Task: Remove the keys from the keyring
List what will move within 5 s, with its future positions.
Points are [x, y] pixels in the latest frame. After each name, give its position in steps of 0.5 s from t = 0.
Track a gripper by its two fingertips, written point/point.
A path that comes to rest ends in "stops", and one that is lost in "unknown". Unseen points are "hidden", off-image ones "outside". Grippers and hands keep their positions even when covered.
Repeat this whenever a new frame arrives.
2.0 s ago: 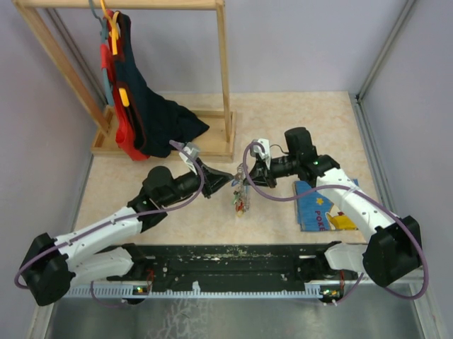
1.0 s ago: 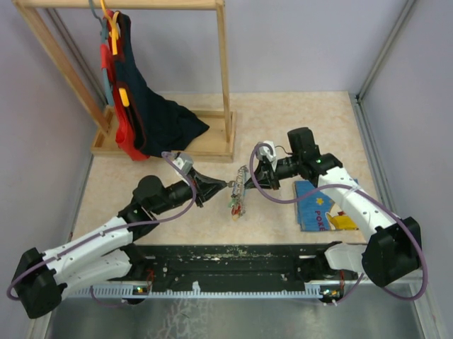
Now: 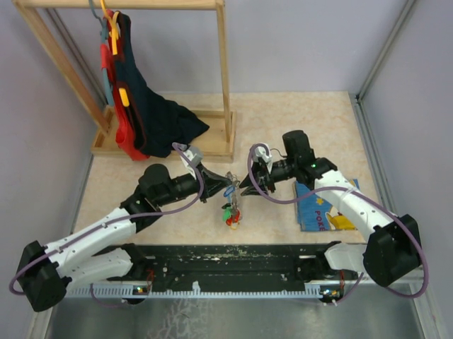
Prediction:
large keyring with coloured key tags: [233, 199] [236, 198] [239, 196] [239, 193] [232, 193] [242, 197] [238, 198] [233, 199] [236, 201] [234, 198] [235, 197]
key with blue tag: [229, 189] [232, 189] [232, 188] [232, 187] [230, 181] [232, 185] [234, 187] [237, 188] stops
robot's right gripper: [240, 194]/[239, 188] [239, 189]/[239, 188] [243, 187]/[243, 187] [245, 185]/[245, 185] [245, 188]/[244, 184] [240, 194]/[239, 189] [240, 192]/[239, 187] [245, 193]/[244, 187] stops

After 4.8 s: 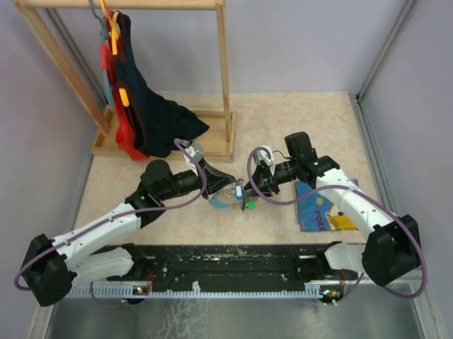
large keyring with coloured key tags: [233, 197] [238, 197] [242, 197] [243, 196] [242, 196] [243, 193] [243, 192] [242, 192] stops
robot's right gripper: [245, 195]/[244, 189] [245, 192]/[244, 187] [244, 190]/[243, 184] [244, 189]/[243, 186] [244, 188]/[244, 187] [244, 182]/[244, 182] [245, 182]/[245, 182] [245, 184]/[245, 183] stops

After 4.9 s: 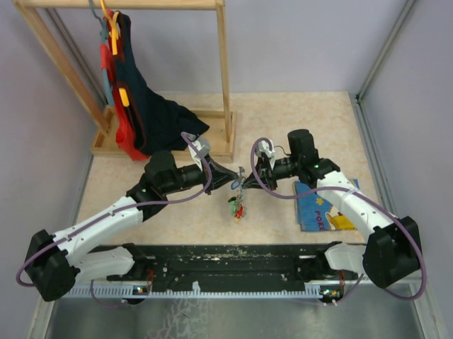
large keyring with coloured key tags: [239, 194] [240, 194] [241, 194] [241, 194] [242, 194] [243, 193] [243, 191] [245, 190] [249, 191] stops
key with blue tag: [236, 182] [232, 185] [231, 188] [230, 190] [229, 192] hidden hidden hidden [139, 195] stops
robot's left gripper: [238, 175]/[238, 175] [227, 178]/[227, 178] [227, 182]/[227, 182] [230, 187]/[230, 187] [224, 183]/[224, 183] [182, 170]/[182, 170] [145, 185]/[158, 172] [206, 196]/[211, 201] [221, 194]/[227, 208] [233, 190]/[235, 201] [228, 192]/[229, 205]
robot's right gripper: [241, 186]/[241, 186] [243, 186]/[243, 186] [244, 185]/[244, 185] [244, 185]/[244, 185] [245, 186]/[245, 186] [248, 187]/[248, 186] [248, 186]/[248, 186] [248, 178]/[248, 177] [251, 180]/[251, 180] [253, 185]/[253, 184] [253, 185]/[253, 184]

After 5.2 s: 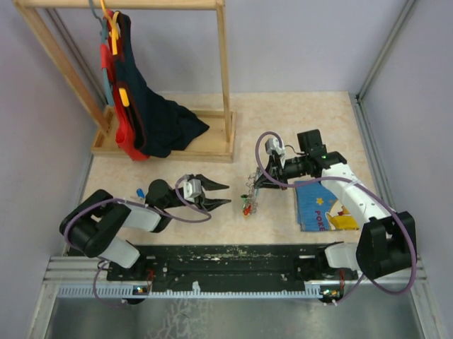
large keyring with coloured key tags: [251, 192] [251, 193] [250, 193] [251, 193] [251, 192] [251, 192] [251, 192] [251, 192] [252, 195] [247, 194] [242, 198]
robot's left gripper: [230, 188]/[231, 200] [235, 193]/[236, 203] [231, 181]/[235, 194] [229, 187]/[233, 200] [239, 192]/[241, 201] [246, 194]/[247, 200] [249, 199]/[249, 200] [244, 197]/[244, 197] [240, 198]/[240, 198] stops

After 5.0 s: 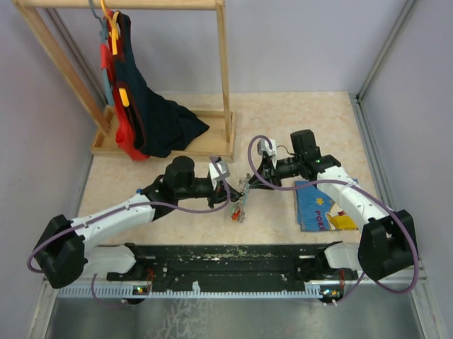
large keyring with coloured key tags: [241, 198] [235, 194] [239, 190] [235, 184] [238, 185] [245, 186] [249, 183] [249, 182] [246, 194] [241, 197] [238, 200]
robot's left gripper: [240, 195]/[240, 195] [238, 193]/[238, 193] [235, 185]/[235, 185] [239, 173]/[239, 173] [240, 171]/[240, 171] [240, 172]/[240, 172] [240, 172]/[240, 172] [239, 173]/[241, 170] [227, 181]/[231, 180] [222, 183]/[225, 191] [231, 184]/[232, 189]
robot's right gripper: [248, 187]/[248, 183] [249, 188]/[248, 182] [249, 189]/[248, 182] [249, 187]/[249, 175] [245, 188]/[245, 173] [241, 184]/[242, 172] [239, 176]/[239, 172] [242, 172]/[242, 171] [246, 177]/[247, 176] [243, 184]/[243, 183] [243, 189]/[243, 188]

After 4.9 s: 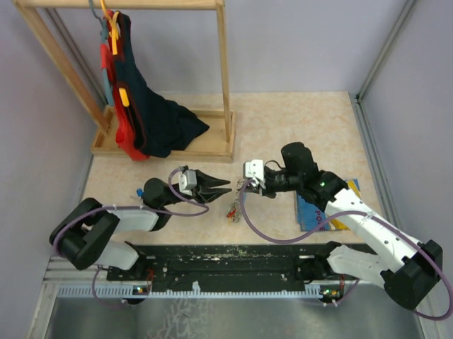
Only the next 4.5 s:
large keyring with coloured key tags: [238, 200] [240, 202] [238, 203] [239, 202] [238, 200] [233, 193] [230, 189] [231, 189] [235, 192] [238, 195]
robot's left gripper: [231, 183]/[232, 188] [237, 190]/[237, 195] [238, 192]/[238, 196] [238, 193]/[239, 195] [237, 193]/[237, 193] [232, 185]/[232, 185] [229, 181]/[229, 181] [227, 177]/[227, 177] [228, 177]/[228, 177] [230, 180]/[232, 182]

